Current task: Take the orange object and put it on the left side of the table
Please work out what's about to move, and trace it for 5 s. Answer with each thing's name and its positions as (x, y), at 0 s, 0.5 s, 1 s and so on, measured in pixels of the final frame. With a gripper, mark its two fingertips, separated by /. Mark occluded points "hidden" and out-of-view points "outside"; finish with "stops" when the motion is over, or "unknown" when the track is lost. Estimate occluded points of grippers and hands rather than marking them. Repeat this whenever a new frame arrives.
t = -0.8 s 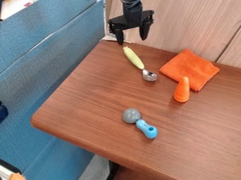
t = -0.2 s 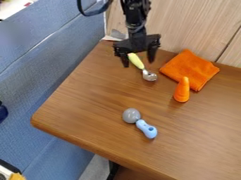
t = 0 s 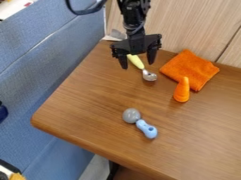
orange toy carrot: (182, 91) (182, 91) (182, 91) (182, 91) (184, 92) (178, 88) (135, 89) (86, 94) (76, 103) stops
black robot gripper: (125, 69)/(151, 64) (153, 78)/(182, 77) (170, 87)/(200, 89) (171, 89)/(195, 92) (175, 91)/(194, 93) (169, 88)/(187, 89) (126, 89)/(144, 88) (77, 96)/(95, 92) (68, 105)/(85, 101) (66, 107)/(86, 102) (67, 101)/(91, 94)

